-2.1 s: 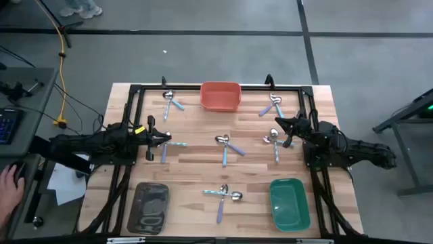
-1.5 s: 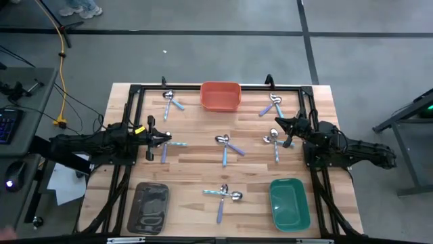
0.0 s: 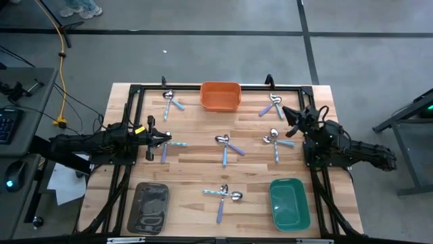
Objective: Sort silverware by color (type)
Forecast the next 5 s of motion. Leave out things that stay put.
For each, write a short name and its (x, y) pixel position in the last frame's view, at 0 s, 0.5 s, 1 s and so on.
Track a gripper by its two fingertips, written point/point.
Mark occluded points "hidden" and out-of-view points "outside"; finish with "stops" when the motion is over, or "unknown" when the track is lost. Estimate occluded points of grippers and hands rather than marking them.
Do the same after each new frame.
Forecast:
robot's right gripper: (283, 107)/(283, 107) (270, 112)/(270, 112) (247, 121)/(247, 121) (230, 136)/(230, 136) (228, 148)/(231, 144) (230, 146)/(233, 142) (230, 147)/(233, 142) (230, 147)/(233, 143) (230, 147)/(233, 143) (231, 145)/(232, 145) (229, 146)/(230, 145)

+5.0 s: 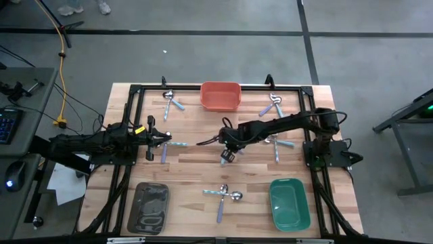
purple-handled spoon: (230, 144) (229, 147) hidden (282, 205) stops
robot's right gripper: (229, 146)/(230, 145) (236, 159)/(237, 158) (271, 205)/(271, 204) (287, 201)/(288, 201) (284, 206)/(284, 206) (283, 208)/(287, 205) (267, 198)/(267, 197) (231, 179)/(231, 179) (213, 161)/(213, 161) (213, 150)/(213, 150) (213, 140)/(213, 140)

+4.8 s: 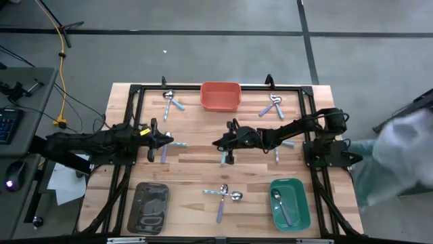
spoon with polka-dot handle: (169, 143) (169, 143) (169, 143) (169, 143) (169, 143) (169, 143) (167, 143) (170, 138) (186, 130) (198, 127) (199, 127)
robot's left gripper: (174, 140)/(174, 140) (176, 143)/(176, 144) (178, 142)/(178, 146) (180, 144)/(180, 150) (182, 143)/(182, 149) (180, 140)/(180, 146) (178, 143)/(178, 144) (182, 136)/(182, 137) (196, 123)/(196, 124) (202, 121)/(202, 122) (203, 120)/(203, 120)
robot's right gripper: (212, 144)/(212, 144) (213, 140)/(213, 140) (217, 140)/(217, 140) (217, 141)/(217, 141) (218, 138)/(218, 138) (218, 140)/(218, 140) (218, 140)/(218, 140) (218, 140)/(218, 140) (216, 138)/(216, 138) (201, 134)/(202, 128) (195, 130)/(196, 126)

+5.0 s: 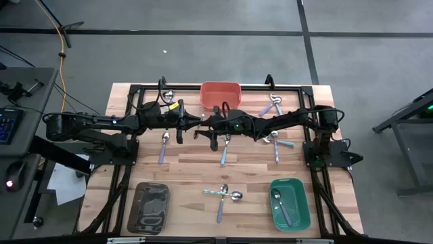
spoon with polka-dot handle: (199, 127) (200, 125) hidden (221, 88) (222, 96) (221, 96) (220, 97) (220, 98) stops
robot's left gripper: (203, 120)/(203, 120) (201, 117)/(201, 121) (191, 118)/(192, 123) stops
robot's right gripper: (195, 130)/(196, 126) (196, 127)/(196, 127) (211, 99)/(211, 99) (221, 91)/(221, 91) (223, 98)/(223, 98) (222, 99)/(222, 99) (221, 99)/(221, 98) (221, 101)/(222, 97) (220, 90)/(220, 89) (189, 97)/(189, 97) (183, 98)/(183, 98)

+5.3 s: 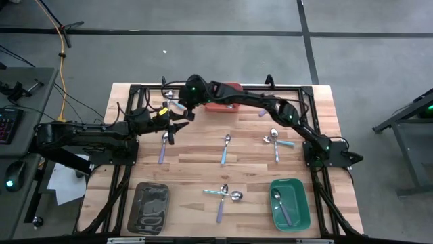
robot's left gripper: (189, 117)/(190, 123) (189, 119)/(190, 124) (188, 119)/(189, 124) (189, 118)/(190, 123) (188, 119)/(190, 124) (189, 119)/(190, 125) (189, 120)/(190, 126) (189, 126)/(190, 131) (189, 127)/(190, 129) (190, 130)/(190, 130) (192, 131)/(192, 131)
robot's right gripper: (179, 104)/(179, 104) (175, 106)/(175, 106) (175, 107)/(175, 107) (176, 103)/(176, 103) (187, 103)/(187, 103) (199, 109)/(199, 109) (236, 121)/(236, 121) (252, 129)/(252, 129) (259, 131)/(259, 131) (267, 140)/(269, 136) (280, 142)/(282, 138)

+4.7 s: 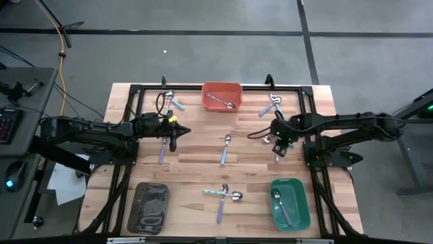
blue-handled spoon: (278, 142) (278, 142) (278, 142) (278, 142) (279, 140) (279, 139) (277, 138) (269, 130) (245, 126) (239, 128) (232, 136)
robot's left gripper: (191, 130)/(191, 130) (192, 131)/(192, 131) (193, 131)/(193, 131) (194, 132)/(194, 132) (195, 132)/(195, 132) (195, 132)/(195, 132) (195, 134)/(195, 134) (197, 131)/(197, 132) (201, 128)/(202, 132) (205, 131)/(205, 139) (212, 140)/(211, 148)
robot's right gripper: (278, 143)/(281, 138) (281, 142)/(283, 138) (283, 146)/(285, 142) (282, 147)/(284, 142) (283, 144)/(284, 142) (278, 143)/(280, 139) (278, 140)/(278, 140) (268, 131)/(268, 131) (241, 125)/(241, 125) (235, 128)/(235, 128) (227, 140)/(227, 139)

